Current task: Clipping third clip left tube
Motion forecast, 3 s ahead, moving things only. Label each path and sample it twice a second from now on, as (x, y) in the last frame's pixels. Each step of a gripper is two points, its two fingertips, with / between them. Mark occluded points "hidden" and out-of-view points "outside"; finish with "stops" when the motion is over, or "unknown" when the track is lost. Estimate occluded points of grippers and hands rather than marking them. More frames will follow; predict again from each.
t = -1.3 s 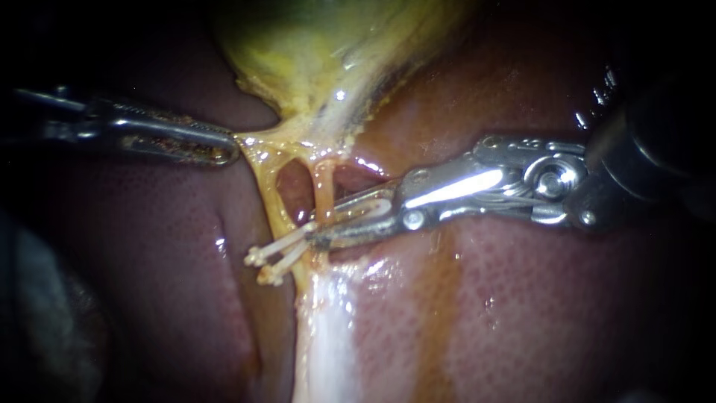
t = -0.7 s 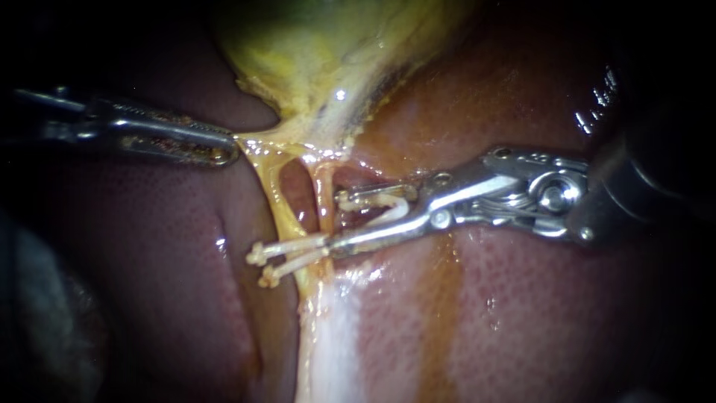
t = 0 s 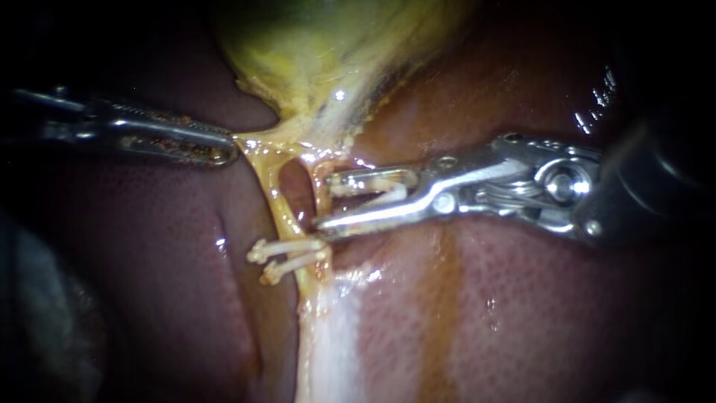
white surgical clip: (366, 197) (346, 204) (316, 207) (279, 211) (257, 204) (247, 188) (237, 172)
right gripper: (314, 225)/(329, 179) (296, 229)/(310, 188) (267, 230)/(281, 192) (227, 234)/(243, 197) (206, 223)/(220, 193) (199, 200)/(209, 180) (192, 177)/(198, 168)

